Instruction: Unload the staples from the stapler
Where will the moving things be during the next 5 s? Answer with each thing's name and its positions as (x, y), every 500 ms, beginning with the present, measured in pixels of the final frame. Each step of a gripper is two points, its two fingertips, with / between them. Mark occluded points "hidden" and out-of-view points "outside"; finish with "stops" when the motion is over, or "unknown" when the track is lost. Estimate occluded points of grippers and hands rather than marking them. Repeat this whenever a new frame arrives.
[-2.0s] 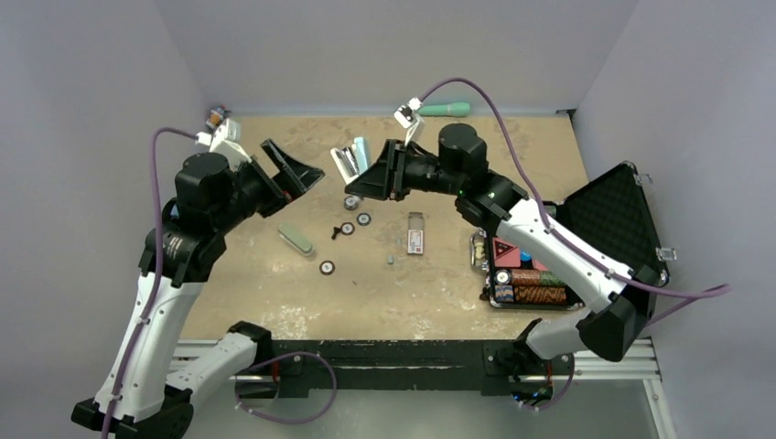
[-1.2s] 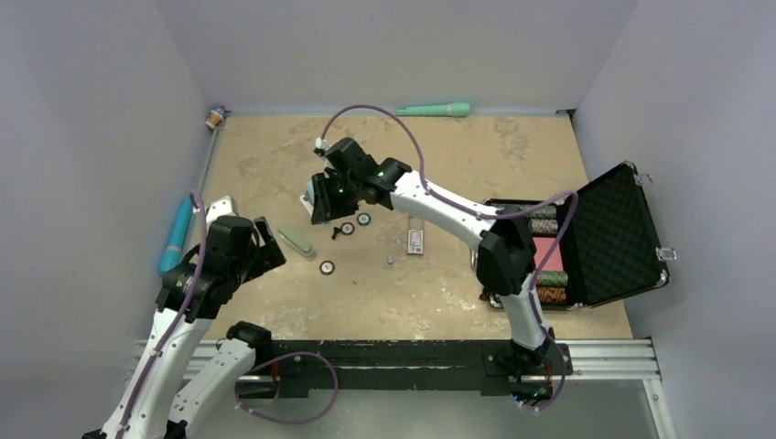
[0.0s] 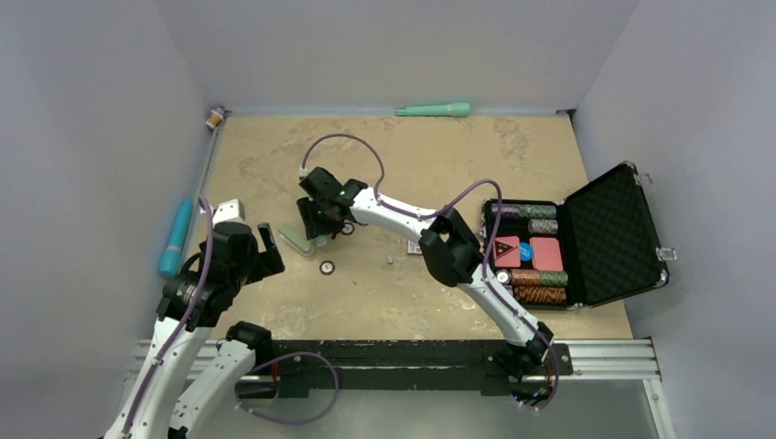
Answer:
robot's right gripper: (310, 237)/(325, 232) (306, 228)/(326, 221) (338, 216)/(365, 208) (366, 234)/(395, 229) (379, 259)/(401, 254) (386, 255)/(400, 253) (383, 254)/(394, 252) (385, 258)/(395, 255) (384, 259)/(391, 257) (386, 259)/(391, 258) (377, 241)/(381, 240)

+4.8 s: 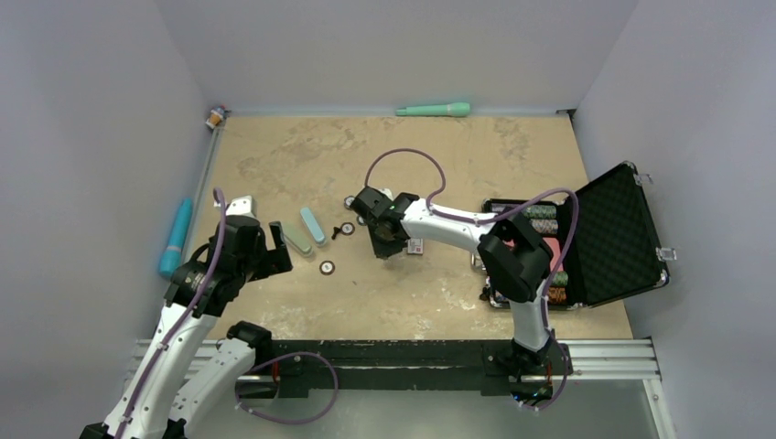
robot's right gripper: (384, 255)/(388, 254) (386, 222)/(390, 221) (412, 208)/(416, 207) (414, 217)/(418, 217) (415, 222)/(418, 221) (416, 220)/(420, 219) (415, 225)/(418, 225) (414, 226)/(417, 225) (409, 234)/(415, 232) (404, 229)/(415, 226) (385, 235)/(396, 231)

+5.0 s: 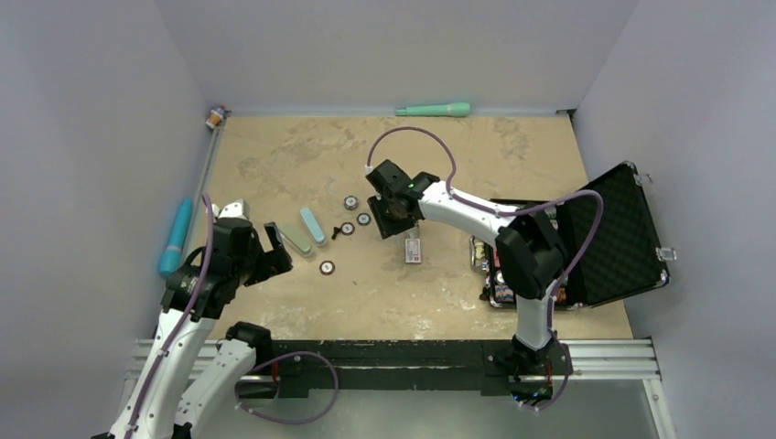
robot's right gripper: (385, 236)/(395, 232) (385, 242)/(398, 238) (387, 241)/(400, 237) (391, 241)/(404, 237) (393, 242)/(403, 238) (394, 241)/(401, 239) (394, 242)/(399, 240) (387, 246)/(392, 244) (380, 232)/(385, 231) (394, 230)/(399, 228) (410, 228)/(415, 227)

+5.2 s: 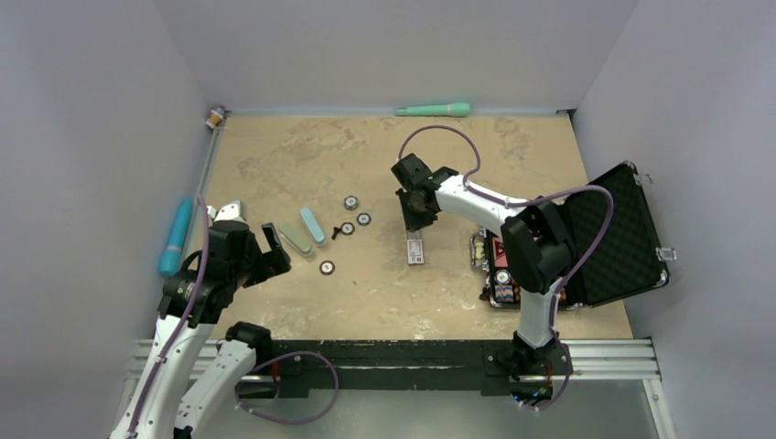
small staple box with sliding tray: (415, 243) (415, 243) (415, 243) (415, 243) (415, 243) (415, 243) (415, 243) (415, 243) (409, 246) (389, 269) (384, 273)
robot's left gripper: (251, 270)/(288, 258) (251, 270)/(288, 257) (249, 270)/(286, 257) (261, 259)/(298, 249) (333, 241)/(369, 236) (382, 237)/(415, 235) (397, 241)/(427, 241) (401, 242)/(424, 243) (402, 247)/(416, 248) (385, 265)/(398, 272) (374, 254)/(390, 274)
robot's right gripper: (411, 229)/(416, 227) (415, 230)/(420, 228) (413, 227)/(421, 225) (407, 205)/(440, 201) (415, 185)/(450, 187) (430, 172)/(465, 177) (428, 181)/(463, 186) stops

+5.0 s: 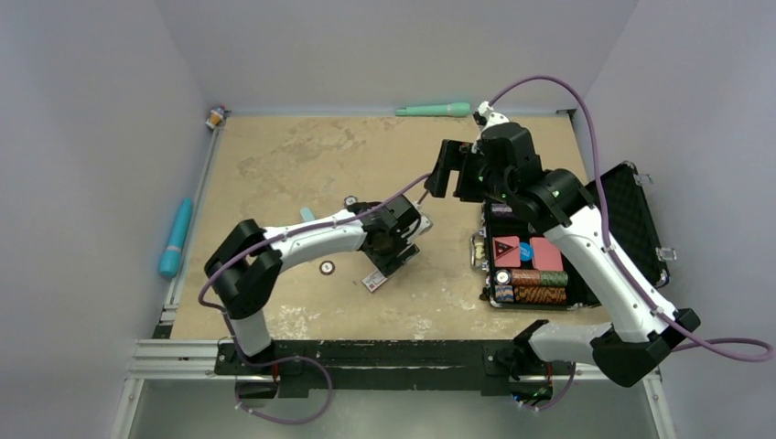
robot's left gripper: (374, 252)/(389, 272) (339, 262)/(358, 270) (331, 309)/(331, 309) (351, 308)/(351, 308) (361, 301)/(361, 301) (363, 294)/(363, 294) (365, 292)/(365, 292) (367, 291)/(367, 291) stops
robot's right gripper: (427, 183)/(462, 186) (446, 167)/(481, 171) (438, 213)/(445, 213) (419, 240)/(419, 240) (412, 248)/(412, 248) (406, 257)/(406, 257) (403, 259)/(404, 259) stops

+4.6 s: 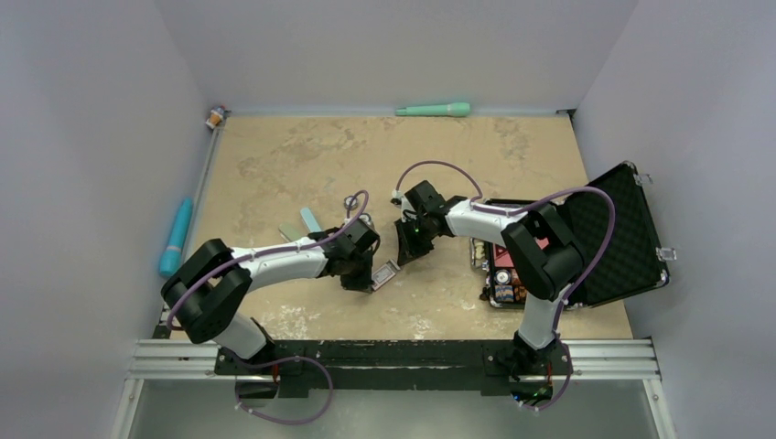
small staple box with sliding tray: (383, 275) (384, 275) (385, 275) (387, 274) (393, 262) (403, 245) stops
robot's left gripper: (370, 289)/(370, 289) (372, 288)/(372, 288) (373, 287)/(373, 287) (375, 286)/(375, 286) (383, 277)/(383, 277) (389, 229)/(389, 229) (341, 204)/(368, 204) (270, 210)/(304, 207) (246, 218)/(282, 211) (253, 204)/(288, 201) (253, 203)/(287, 200)
robot's right gripper: (400, 263)/(400, 263) (399, 264)/(400, 264) (398, 265)/(398, 265) (398, 265)/(399, 265) (404, 254)/(405, 254) (435, 199)/(447, 199) (436, 179)/(470, 178) (459, 183)/(493, 180) (470, 194)/(503, 190) (490, 214)/(522, 206) (484, 235)/(514, 231)

